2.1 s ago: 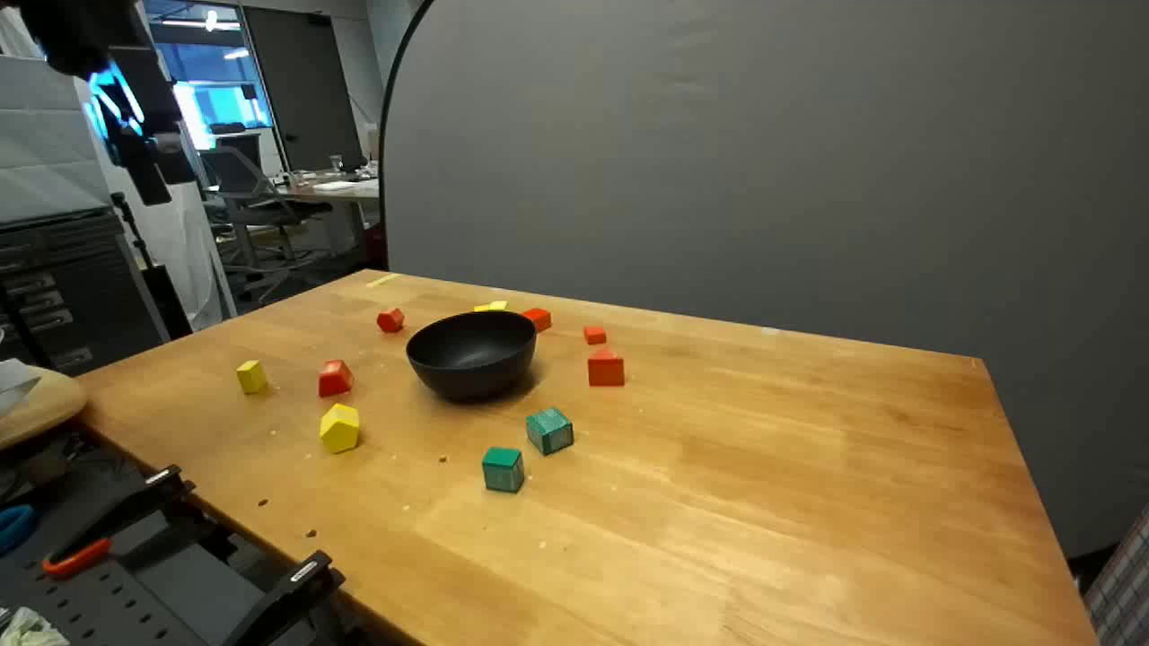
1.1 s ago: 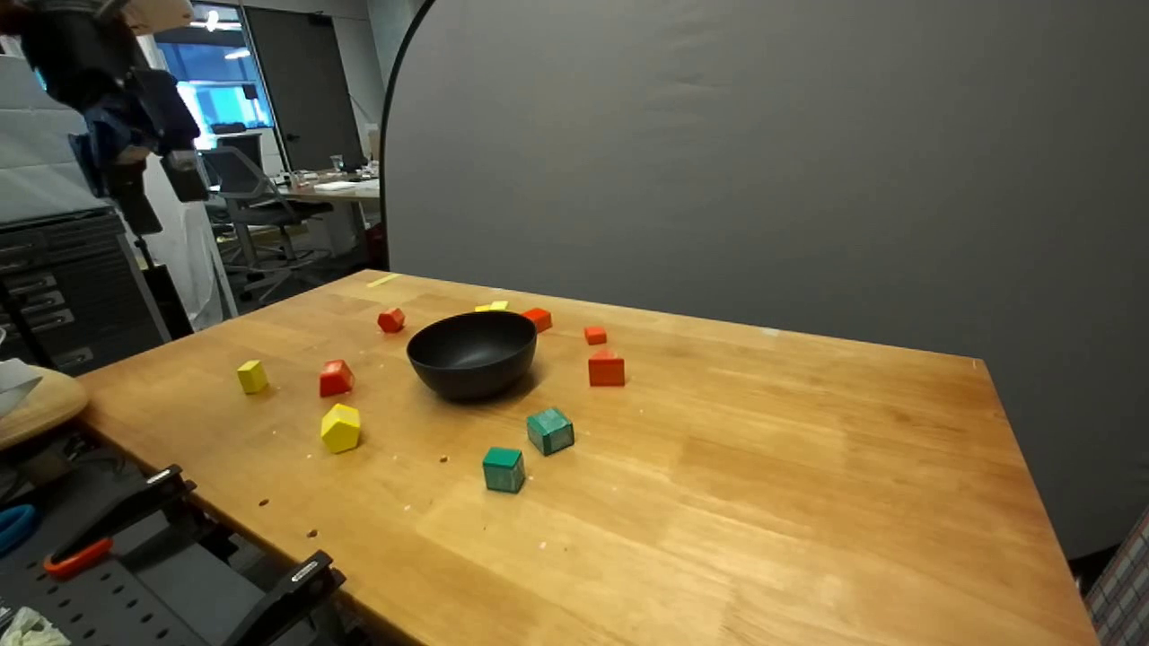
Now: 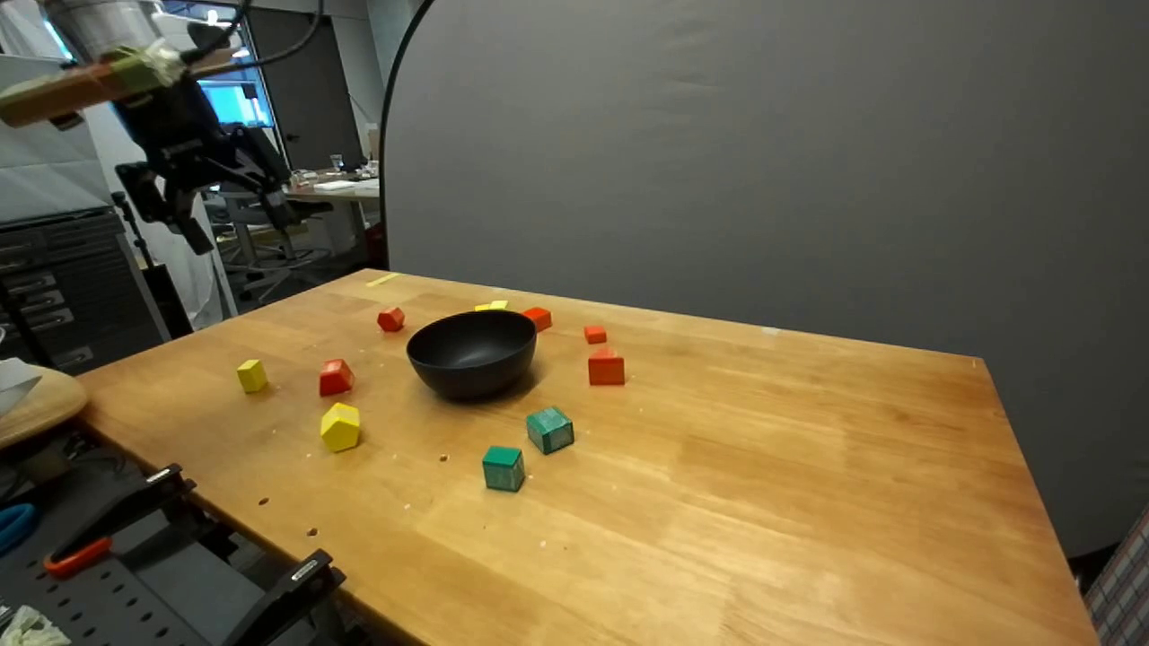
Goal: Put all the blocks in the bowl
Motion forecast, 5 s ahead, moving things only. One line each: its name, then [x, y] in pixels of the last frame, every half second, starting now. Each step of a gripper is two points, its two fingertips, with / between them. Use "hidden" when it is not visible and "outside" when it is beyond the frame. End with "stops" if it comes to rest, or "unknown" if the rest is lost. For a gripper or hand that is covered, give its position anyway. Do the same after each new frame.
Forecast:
red tapered block: [336, 379] [336, 379] [336, 379] [336, 379] [336, 379] [335, 379] [334, 379] [334, 375] [367, 345] [420, 321] [450, 340]
gripper: [286, 227]/[215, 251] [307, 313]/[232, 323] [295, 354]/[218, 357] [303, 350]/[234, 355] [341, 341]/[278, 354] [341, 344]/[281, 351] [355, 377]/[299, 385] [352, 387]/[323, 392] [378, 352]/[352, 354] [451, 318]/[427, 315] [464, 353]/[440, 347]

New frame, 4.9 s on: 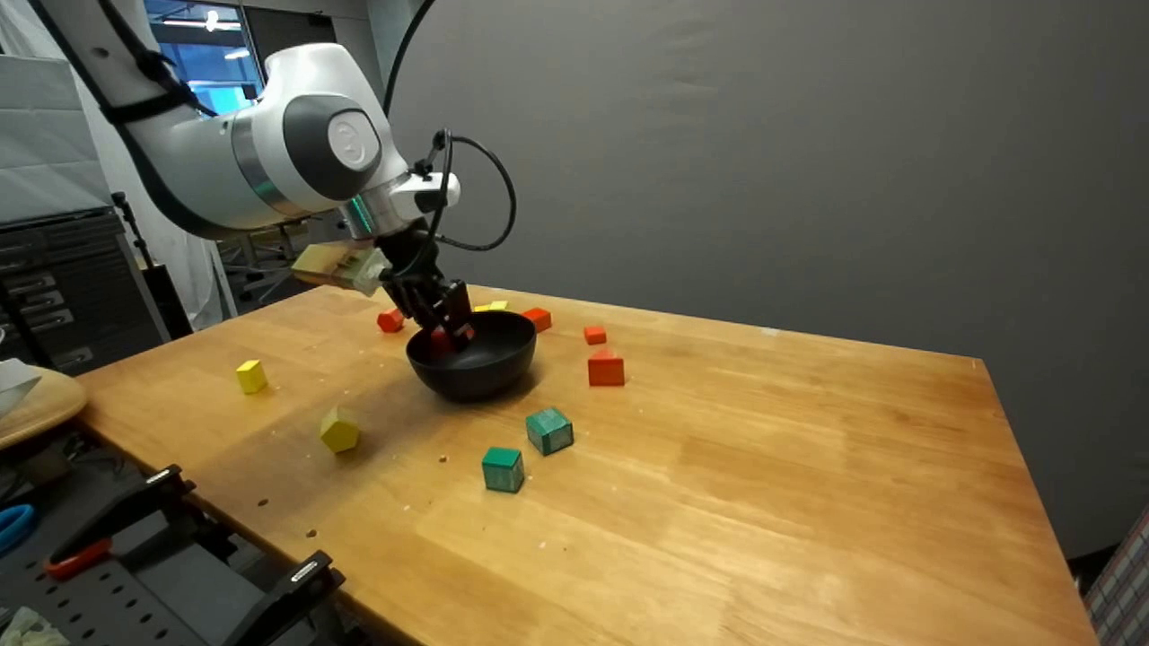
red tapered block: [449, 339] [456, 347] [464, 354] stops
gripper: [466, 346]/[444, 342] [453, 346]/[412, 336] [429, 251]/[384, 249] [380, 295]/[336, 286] [409, 313]/[375, 297] [479, 288]/[450, 278] [477, 298]/[449, 289] [477, 324]/[451, 313] [498, 324]/[476, 308] [499, 322]/[486, 313] [496, 320]/[491, 317]

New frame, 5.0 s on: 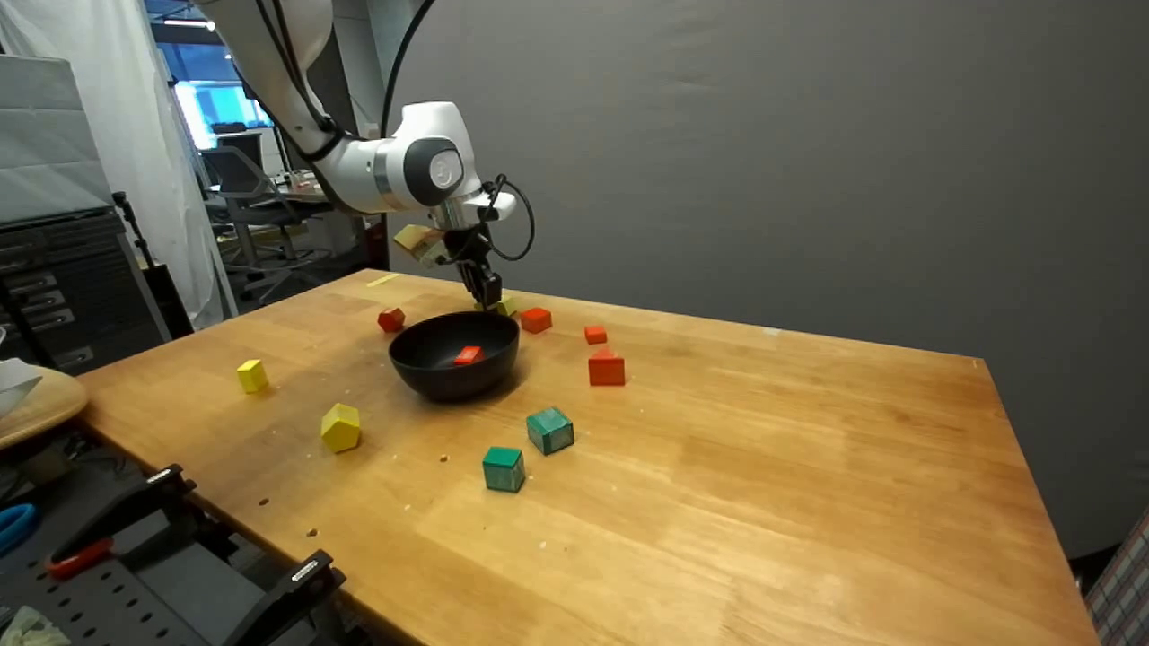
small yellow block: [483, 309] [481, 289] [449, 319] [444, 363] stops
red rectangular block: [535, 319] [535, 319] [535, 319] [535, 319] [535, 319] [535, 319] [535, 319] [529, 309] [523, 297] [514, 287] [474, 317]
gripper: [496, 320]/[491, 317] [500, 292]/[494, 290] [470, 326]/[464, 324] [453, 348]/[440, 337] [469, 251]/[440, 246] [478, 271]/[448, 266] [541, 286]/[508, 285] [559, 306]/[523, 297] [547, 318]/[530, 313] [529, 277]/[512, 275] [484, 287]/[468, 285]

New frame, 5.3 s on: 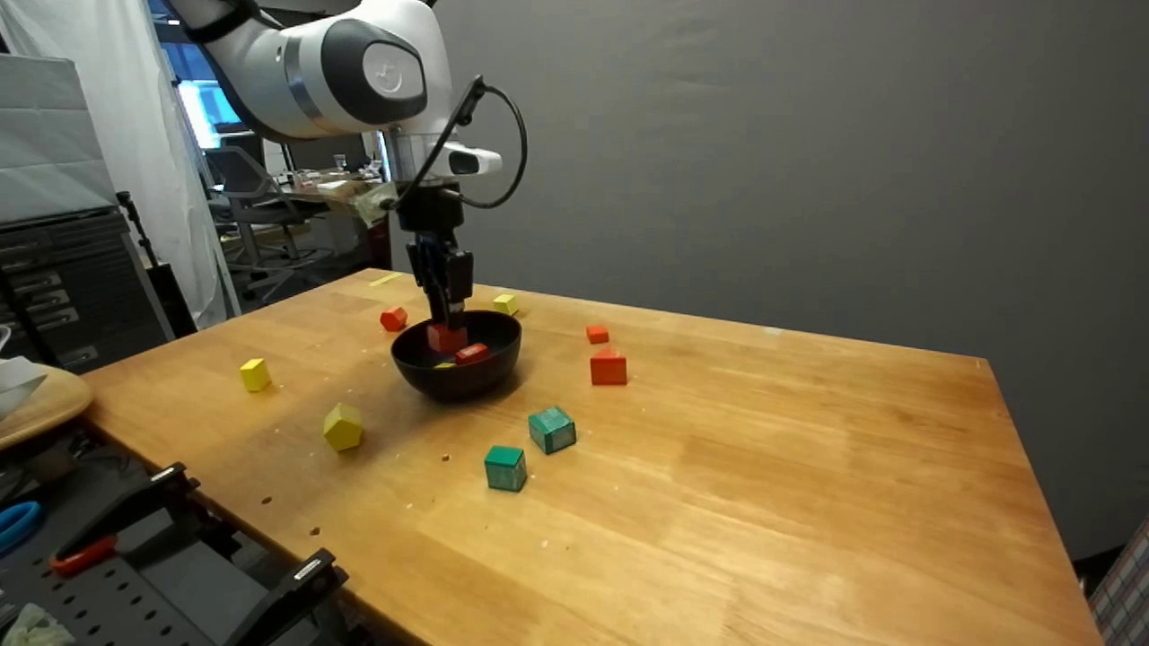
red rectangular block: [447, 337] [444, 363] stops
small red cube: [596, 336] [596, 336] [596, 336] [596, 336] [596, 336] [598, 336] [596, 315] [519, 291] [461, 310] [436, 355] [436, 355]
gripper: [458, 329]/[443, 322] [483, 290]/[460, 272] [540, 258]/[517, 245] [569, 286]/[549, 269] [597, 333]/[577, 312] [609, 338]/[597, 324] [609, 324]/[601, 316] [560, 263]/[549, 258] [460, 312]/[453, 303] [459, 303]/[438, 285] [435, 239]/[396, 229]

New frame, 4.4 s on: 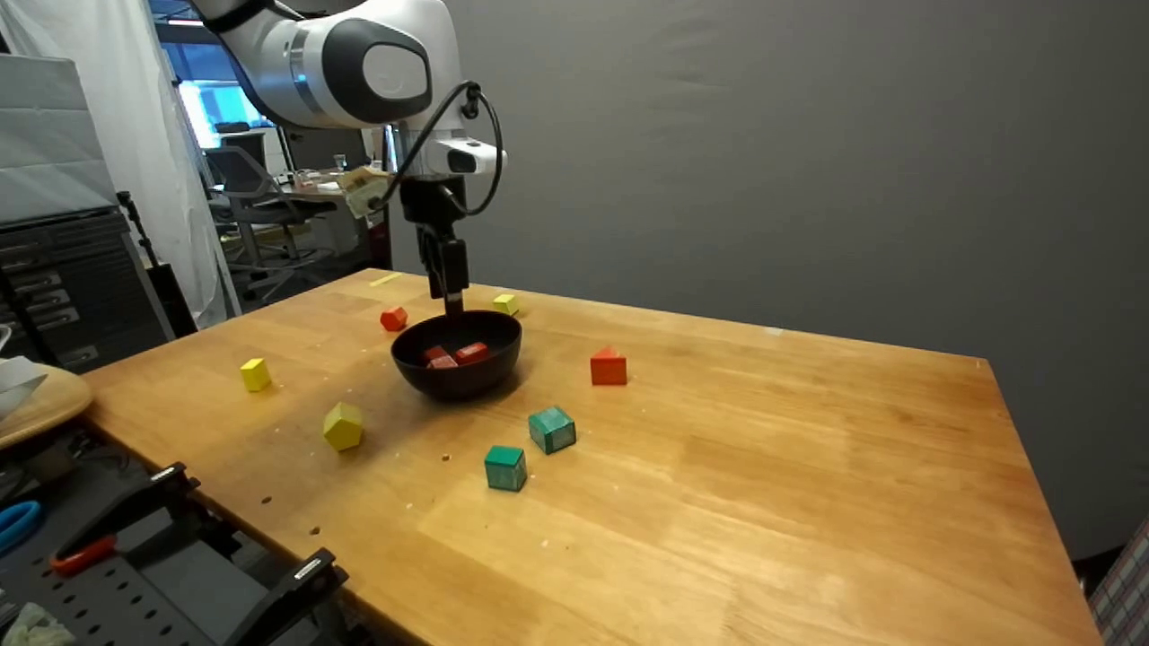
red polyhedron block: [391, 321] [391, 321] [391, 321] [391, 321] [391, 321] [390, 321] [396, 304] [409, 273] [450, 271] [459, 314] [440, 355]
gripper: [457, 318]/[441, 300] [437, 244]/[402, 233] [433, 244]/[386, 238] [416, 273]/[366, 263] [407, 304]/[357, 293] [406, 314]/[364, 304] [411, 322]/[389, 320] [422, 279]/[401, 277] [472, 268]/[453, 263] [468, 313]/[453, 303] [452, 318]/[424, 296]

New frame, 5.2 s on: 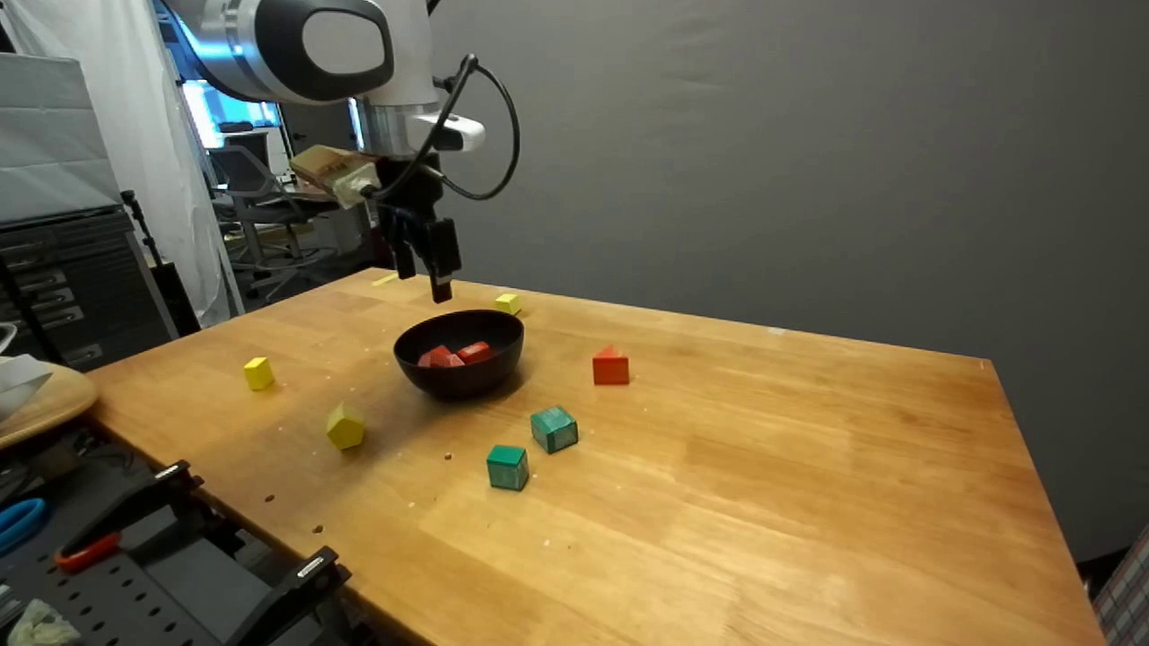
gripper: [440, 301]/[406, 280] [357, 229]/[305, 225] [305, 264]/[241, 259] [287, 311]/[222, 307] [271, 356]/[208, 350] [281, 389]/[232, 382] [294, 330]/[280, 328] [319, 286]/[304, 281] [313, 305]/[273, 289] [290, 336]/[240, 321] [308, 374]/[257, 363]

